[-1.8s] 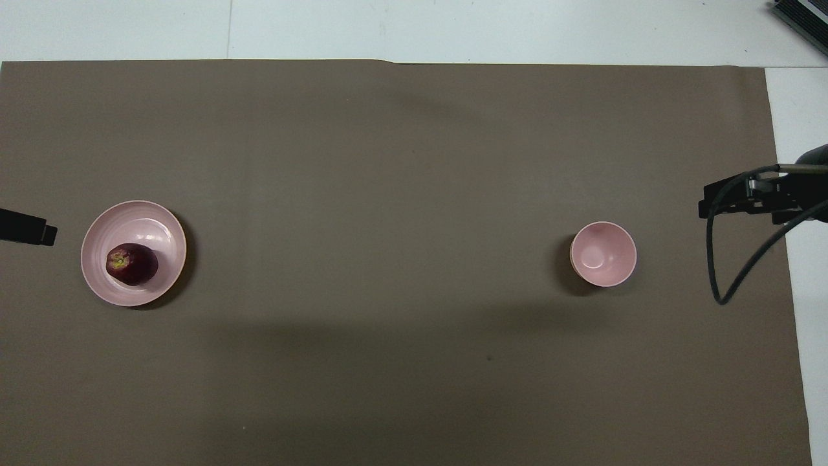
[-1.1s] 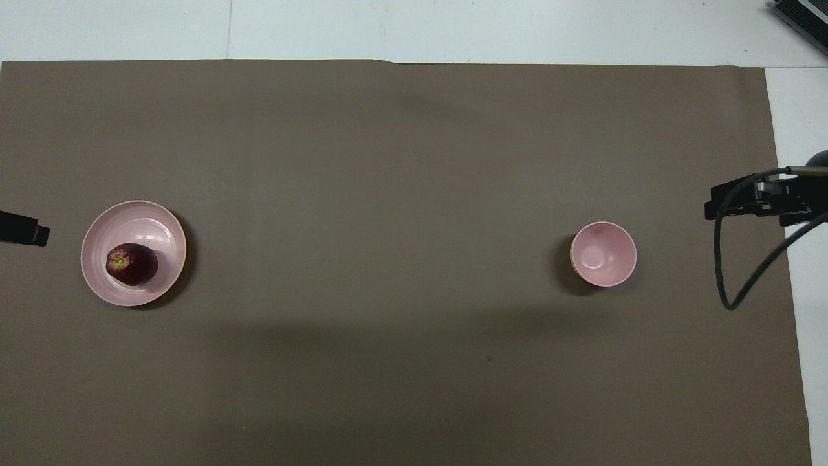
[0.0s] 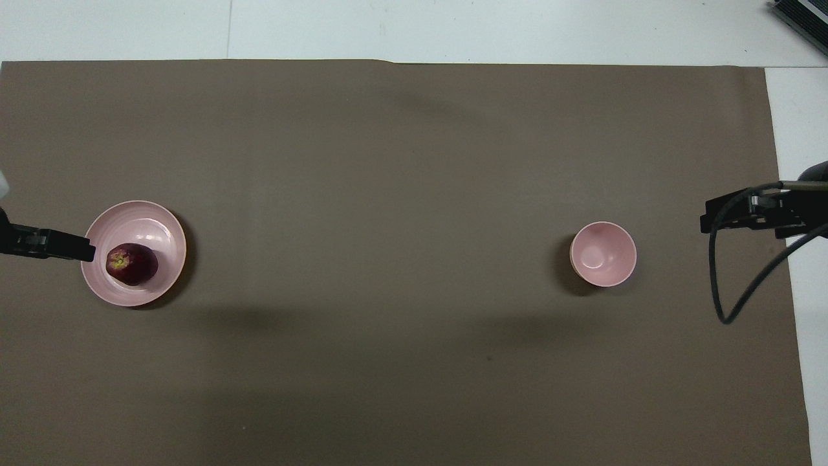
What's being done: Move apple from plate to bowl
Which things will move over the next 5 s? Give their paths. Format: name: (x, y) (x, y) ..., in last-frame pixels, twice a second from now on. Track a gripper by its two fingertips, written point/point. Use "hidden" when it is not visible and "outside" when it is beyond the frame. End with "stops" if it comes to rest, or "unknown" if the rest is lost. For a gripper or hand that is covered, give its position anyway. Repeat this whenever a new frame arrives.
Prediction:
dark red apple: (132, 264) (132, 264) (130, 264) (129, 263) (137, 249) (239, 251) (329, 259) (360, 255) (380, 255) (388, 256) (391, 256)
robot's left gripper: (88, 253)/(25, 248) (110, 259)/(55, 259) (136, 256)/(87, 256) (143, 268)/(109, 268) (147, 255)/(113, 255) (252, 249)/(221, 254) (346, 257)/(318, 266) (386, 256)/(357, 266) (392, 251)/(363, 261) (406, 255)/(377, 263) (407, 252)/(374, 262)
robot's right gripper: (776, 230)/(705, 224) (768, 233)/(699, 228) (738, 232)/(673, 229) (667, 254)/(608, 240) (580, 273)/(535, 240) (503, 274)/(468, 231) (430, 270)/(403, 223) (409, 274)/(387, 227) (408, 276)/(386, 229) (395, 277)/(377, 238) (393, 276)/(377, 241)

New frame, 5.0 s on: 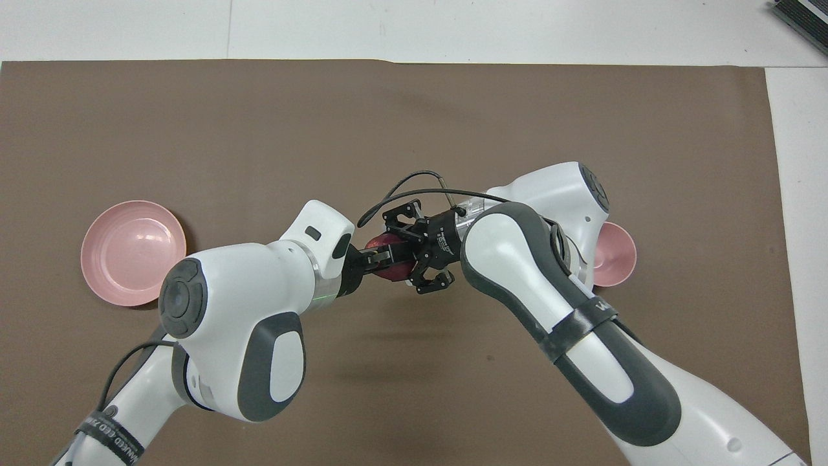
dark red apple: (391, 256) (418, 255) (480, 251) (557, 247) (593, 249) (606, 255) (600, 258) stops
robot's left gripper: (407, 251)/(372, 261) (380, 241)/(336, 254) (291, 238)/(246, 245) (184, 210)/(131, 208) (44, 188)/outside (7, 205)/outside (15, 222)/outside (14, 223)/outside (14, 223)/outside (16, 223)/outside (28, 226)/outside
robot's right gripper: (393, 277)/(377, 241) (407, 279)/(389, 245) (493, 259)/(465, 234) (571, 238)/(535, 232) (625, 226)/(588, 230) (631, 247)/(596, 252) (625, 252)/(587, 257) (656, 216)/(605, 223) (710, 195)/(651, 200) (766, 205)/(697, 204) (765, 205)/(695, 204)

